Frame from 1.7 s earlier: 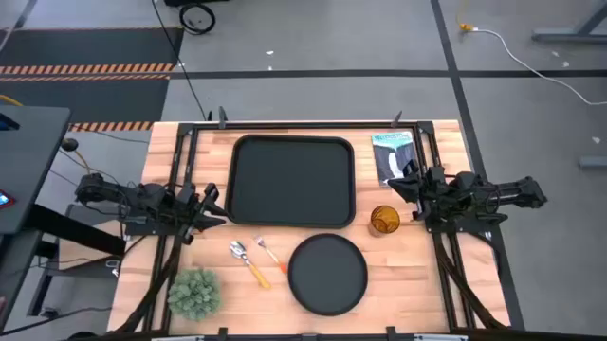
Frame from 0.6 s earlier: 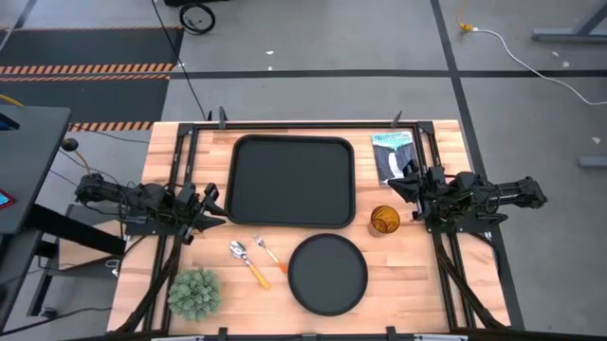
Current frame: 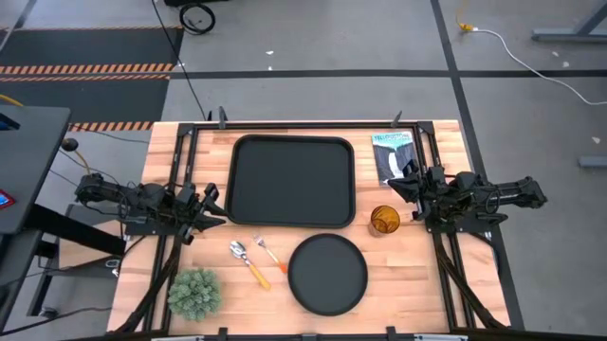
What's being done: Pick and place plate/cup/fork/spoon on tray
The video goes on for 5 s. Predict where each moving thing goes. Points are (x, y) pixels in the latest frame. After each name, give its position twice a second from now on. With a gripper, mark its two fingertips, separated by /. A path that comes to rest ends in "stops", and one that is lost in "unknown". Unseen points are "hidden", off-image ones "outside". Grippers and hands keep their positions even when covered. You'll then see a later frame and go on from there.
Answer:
robot's left gripper: (229, 215)/(225, 221) (229, 215)/(225, 221) (225, 210)/(221, 216) (224, 208)/(220, 216) (224, 208)/(221, 216) (226, 177)/(229, 184) (219, 171)/(222, 178) (213, 163)/(217, 170) stops
robot's right gripper: (388, 182)/(388, 181) (388, 182)/(388, 181) (388, 182)/(388, 181) (392, 172)/(392, 171) (398, 167)/(398, 166) (384, 166)/(385, 165) (374, 172)/(374, 171) (369, 187)/(371, 182) (371, 203)/(372, 197) (377, 210)/(378, 203) (382, 214)/(383, 207)

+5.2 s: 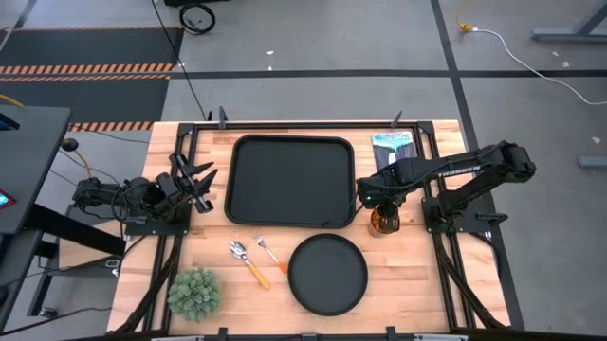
amber glass cup: (384, 221) (384, 223) (383, 224) (377, 209) (354, 170) (340, 152) stops
robot's left gripper: (213, 162)/(217, 169) (213, 162)/(217, 169) (214, 163)/(217, 169) (215, 164)/(219, 170) (218, 165)/(221, 172) (220, 167)/(223, 174) (220, 167)/(224, 174) (221, 168)/(224, 174) (225, 169)/(228, 176) (231, 178)/(233, 184) (235, 197)/(235, 204)
robot's right gripper: (383, 215)/(383, 208) (382, 213)/(382, 210) (383, 213)/(383, 212) (377, 197)/(378, 196) (354, 158)/(354, 158) (341, 142)/(341, 141) (341, 139)/(341, 135) (337, 138)/(338, 131) (309, 174)/(308, 168) (308, 206)/(307, 199) (310, 229)/(310, 222)

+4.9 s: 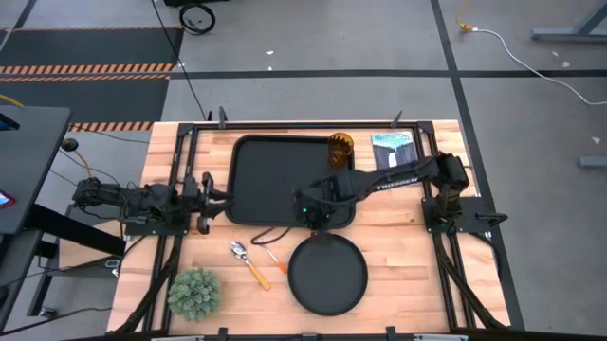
round black plate: (327, 274) (327, 274) (327, 274) (327, 274) (328, 274) (329, 274) (326, 274) (312, 263) (296, 225) (299, 203) (303, 198)
robot's right gripper: (310, 227)/(310, 219) (317, 242)/(318, 234) (333, 250)/(336, 243) (347, 250)/(352, 245) (356, 251)/(362, 247) (357, 254)/(360, 251) (357, 252)/(358, 252) (340, 245)/(340, 245) (329, 222)/(330, 222) (332, 205)/(333, 205) (339, 203)/(339, 203)

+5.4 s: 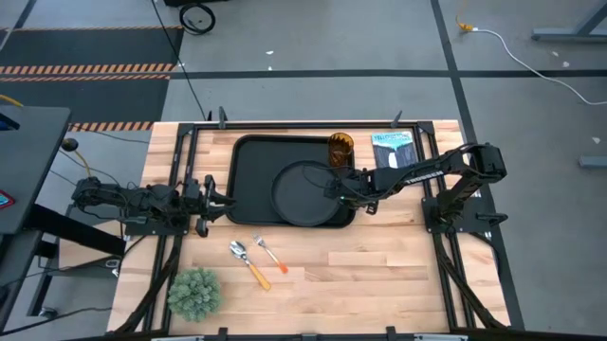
robot's left gripper: (236, 201)/(236, 207) (236, 201)/(235, 207) (235, 195)/(235, 202) (233, 191)/(233, 197) (233, 197)/(232, 204) (233, 189)/(233, 195) (234, 191)/(234, 196) (234, 193)/(234, 199) (237, 203)/(236, 209) stops
robot's right gripper: (338, 201)/(341, 203) (345, 196)/(350, 197) (333, 198)/(337, 197) (340, 199)/(345, 198) (327, 194)/(331, 191) (301, 191)/(303, 185) (295, 206)/(295, 200) (276, 226)/(277, 219) (264, 230)/(265, 224) (261, 246)/(263, 240) (251, 257)/(253, 251)

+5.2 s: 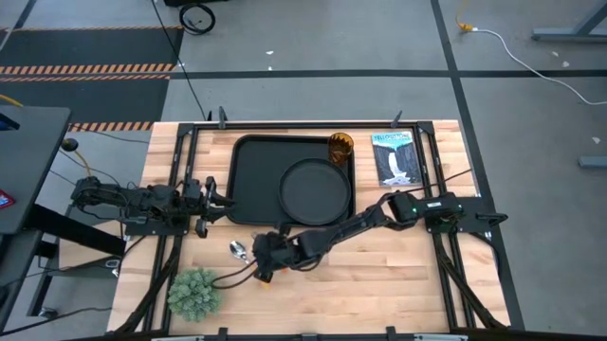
orange-handled fork: (271, 255) (271, 255) (271, 255) (272, 254) (271, 254) (270, 254) (268, 252) (267, 247) (264, 234) (260, 204) (259, 187)
robot's left gripper: (237, 203)/(236, 209) (237, 203)/(236, 210) (237, 203)/(236, 210) (237, 203)/(236, 210) (237, 203)/(236, 210) (237, 203)/(236, 210) (237, 203)/(236, 210) (237, 203)/(236, 210) (237, 203)/(236, 209) (237, 200)/(236, 206) (231, 177)/(233, 182)
robot's right gripper: (257, 251)/(259, 245) (259, 250)/(264, 239) (264, 252)/(268, 242) (266, 251)/(269, 244) (267, 251)/(269, 247) (268, 250)/(268, 249) (266, 249)/(267, 248) (265, 247)/(265, 246) (256, 229)/(256, 228) (255, 198)/(256, 197) (255, 182)/(256, 182)

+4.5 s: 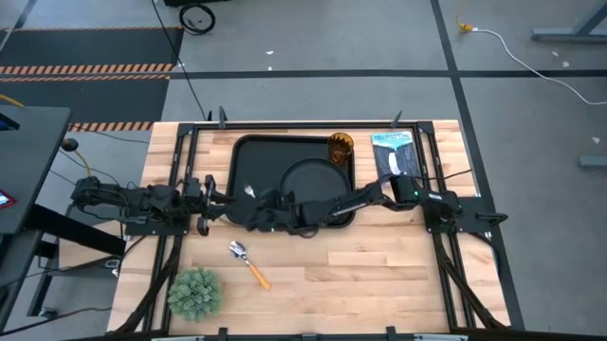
orange-handled fork: (260, 204) (259, 187) (266, 187) (268, 187) stops
robot's left gripper: (237, 200)/(236, 206) (231, 177)/(233, 182) (227, 171)/(230, 175) (227, 171)/(230, 176) (228, 172)/(231, 176) (228, 172)/(231, 176) (228, 172)/(231, 176) (231, 177)/(233, 183) (235, 181)/(238, 186) (238, 195)/(240, 200) (238, 189)/(241, 193)
robot's right gripper: (255, 198)/(256, 197) (255, 182)/(256, 182) (263, 185)/(264, 185) (269, 184)/(270, 184) (270, 183)/(271, 183) (271, 179)/(272, 179) (269, 178)/(272, 178) (259, 184)/(263, 183) (262, 180)/(265, 177) (261, 167)/(263, 163) (258, 157)/(260, 153)

